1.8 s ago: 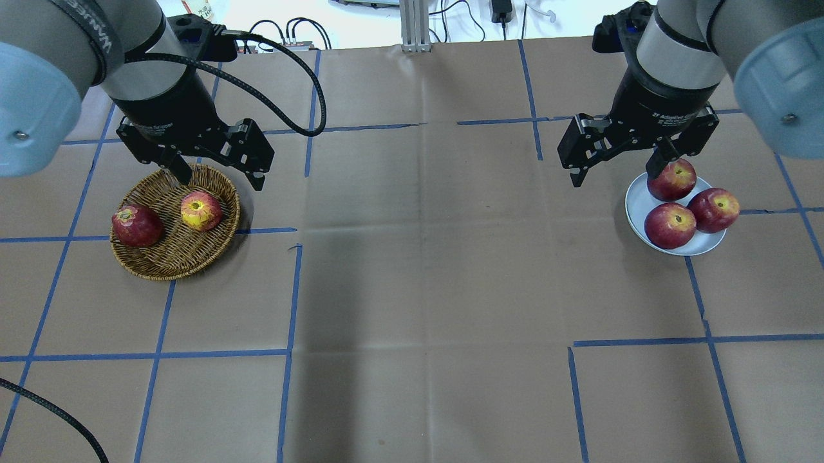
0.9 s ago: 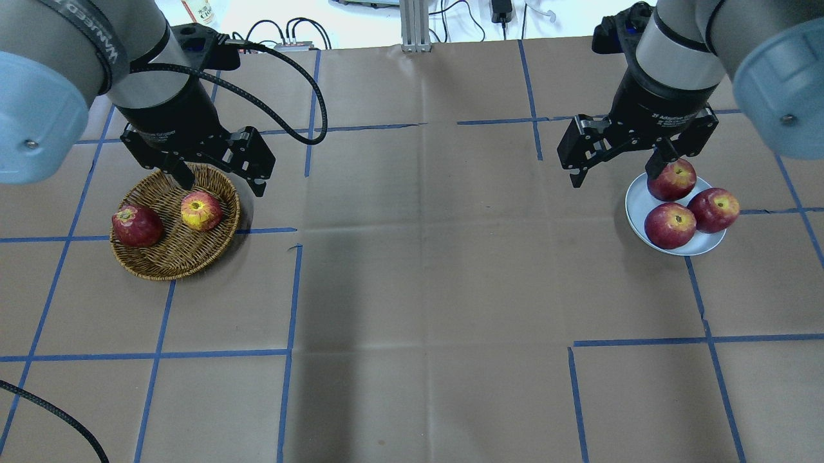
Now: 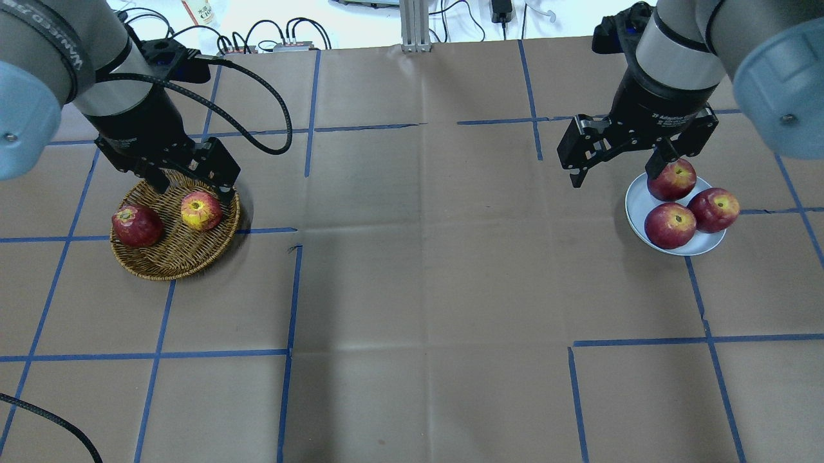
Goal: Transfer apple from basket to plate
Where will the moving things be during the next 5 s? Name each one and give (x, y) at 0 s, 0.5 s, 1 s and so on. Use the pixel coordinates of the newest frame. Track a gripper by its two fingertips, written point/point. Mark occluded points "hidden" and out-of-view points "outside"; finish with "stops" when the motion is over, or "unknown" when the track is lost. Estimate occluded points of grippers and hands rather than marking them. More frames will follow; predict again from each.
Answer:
red-yellow apple: (200, 211) (200, 211) (200, 211) (200, 211) (200, 211) (200, 211) (200, 210) (200, 198) (243, 182) (340, 190) (406, 199)
robot's left gripper: (163, 184)/(219, 196) (165, 176)/(213, 192) (168, 175)/(209, 192) (181, 188)/(216, 204) (187, 193)/(221, 209) (193, 205)/(225, 220) (197, 209)/(225, 222) (198, 192)/(220, 202) (269, 178)/(294, 186) (362, 190)/(388, 195) (397, 196)/(422, 201)

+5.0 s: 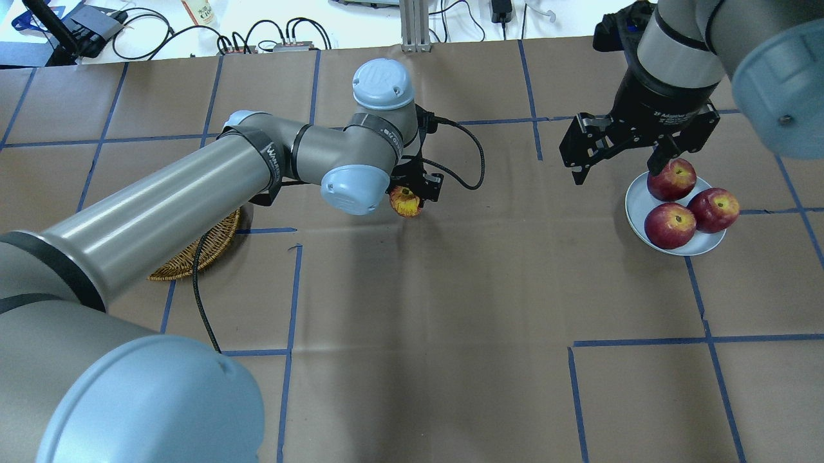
robot's left gripper: (396, 197)/(421, 202) (407, 193)/(431, 199) (408, 198)/(433, 203) (406, 201)/(434, 208) (398, 190)/(441, 199) (354, 163)/(404, 171) (245, 165)/(309, 165) (215, 163)/(278, 166) stops
robot's right gripper: (580, 177)/(649, 170) (579, 177)/(649, 170) (579, 177)/(648, 170) (579, 177)/(648, 170) (579, 177)/(648, 170) (578, 177)/(647, 170) (576, 168)/(645, 161) (538, 151)/(604, 149) (441, 154)/(497, 154) (404, 168)/(453, 170) (400, 186)/(445, 186)

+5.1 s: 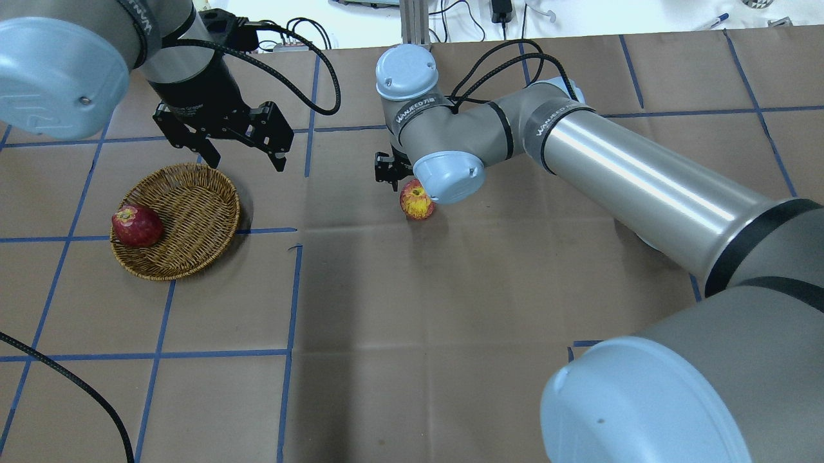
red-yellow apple: (418, 199) (422, 192) (425, 184) (443, 177) (535, 177) (628, 176) (716, 175) (712, 183) (706, 194) (700, 190) (697, 188)
robot's left gripper: (221, 164)/(280, 166) (213, 156)/(275, 157) (215, 155)/(278, 154) (216, 160)/(279, 159) (217, 155)/(280, 154) (212, 157)/(277, 156) (212, 163)/(277, 163) (217, 178)/(280, 177) (219, 185)/(282, 185) (228, 192)/(289, 193) (233, 193)/(292, 193)
robot's right gripper: (398, 190)/(442, 189) (396, 201)/(439, 199) (405, 198)/(434, 197) (428, 169)/(456, 167) (546, 133)/(577, 129) (672, 154)/(702, 150) (692, 177)/(721, 174) (690, 183)/(719, 180) (684, 195)/(713, 193) (693, 166)/(742, 161) (698, 124)/(755, 118)

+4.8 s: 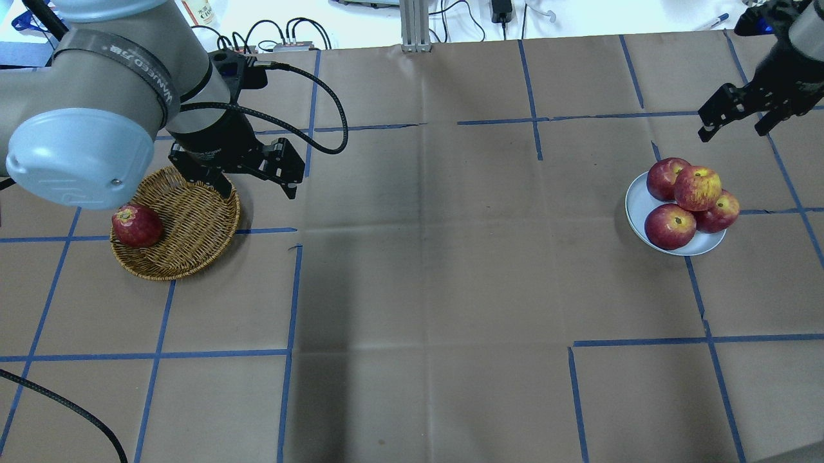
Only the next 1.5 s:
robot's right gripper: (705, 134)/(759, 128) (664, 129)/(730, 126) (605, 173)/(676, 170) (594, 180)/(666, 175)

